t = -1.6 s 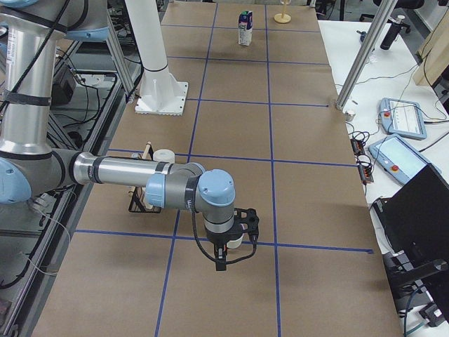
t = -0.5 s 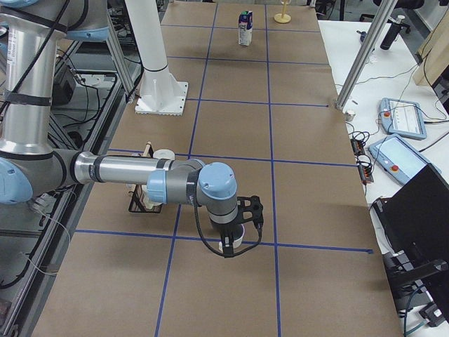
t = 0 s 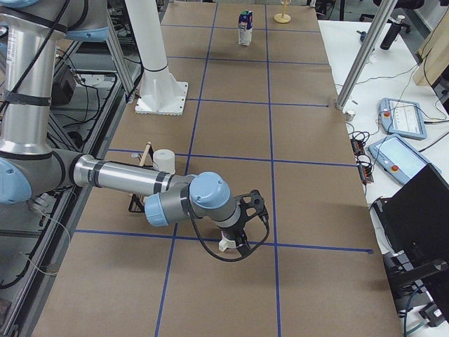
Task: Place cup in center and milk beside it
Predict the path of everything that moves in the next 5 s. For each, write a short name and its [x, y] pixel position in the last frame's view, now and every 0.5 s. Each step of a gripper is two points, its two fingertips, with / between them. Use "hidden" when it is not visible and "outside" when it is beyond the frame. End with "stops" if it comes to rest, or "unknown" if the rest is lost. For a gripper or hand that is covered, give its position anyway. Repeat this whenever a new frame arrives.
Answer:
white mug: [232, 237] [232, 237] [232, 237] [232, 237] [238, 220] [250, 183] [262, 145] [257, 123] [246, 108] [235, 93] [235, 93]
robot's right gripper: [239, 224]/[248, 249] [238, 220]/[246, 245] [236, 225]/[243, 247] [233, 238]/[239, 256] [243, 236]/[244, 238] [254, 201]/[255, 203] [269, 150]/[269, 151] [263, 115]/[263, 116] [244, 95]/[244, 96] [236, 94]/[235, 95] [237, 94]/[237, 95]

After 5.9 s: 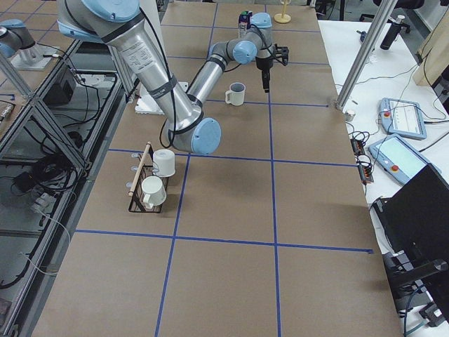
blue and white milk carton: [245, 28] [245, 28] [245, 28] [245, 28] [245, 28] [245, 28] [246, 30] [251, 40] [247, 58] [242, 69] [239, 77]
robot's left gripper: outside outside [254, 6]/[250, 10] [248, 13]/[244, 17] [246, 16]/[242, 20] [246, 19]/[244, 22] [247, 17]/[245, 19] [253, 27]/[252, 29] [250, 47]/[249, 50] [241, 64]/[241, 67] [240, 67]/[240, 71]
robot's right gripper: [267, 81]/[267, 93] [289, 118]/[294, 134] [273, 177]/[280, 197] [261, 195]/[268, 217] [261, 196]/[268, 218] [261, 196]/[268, 218] [261, 196]/[267, 218] [256, 201]/[262, 223] [255, 202]/[260, 225] stops

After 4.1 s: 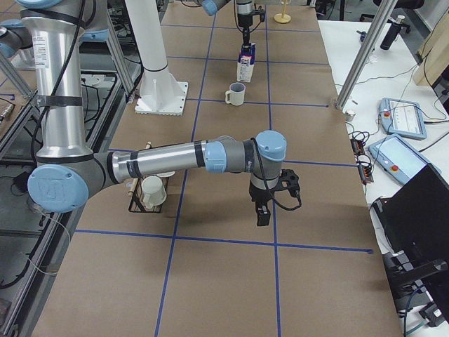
blue and white milk carton: [246, 62] [242, 71] [238, 77] stops
robot's left gripper: [247, 51]/[247, 54] [241, 65]/[241, 68] [240, 67]/[240, 71] [239, 56]/[238, 63] [250, 36]/[246, 45] [264, 9]/[258, 17] outside/[253, 0] outside stops
robot's right gripper: [255, 202]/[260, 225] [255, 203]/[260, 225] [254, 203]/[259, 226] [254, 204]/[258, 226] [251, 206]/[256, 228] [248, 209]/[252, 231] [247, 211]/[251, 234] [247, 212]/[250, 235] [246, 213]/[250, 236] [246, 215]/[249, 238] [245, 216]/[248, 239]

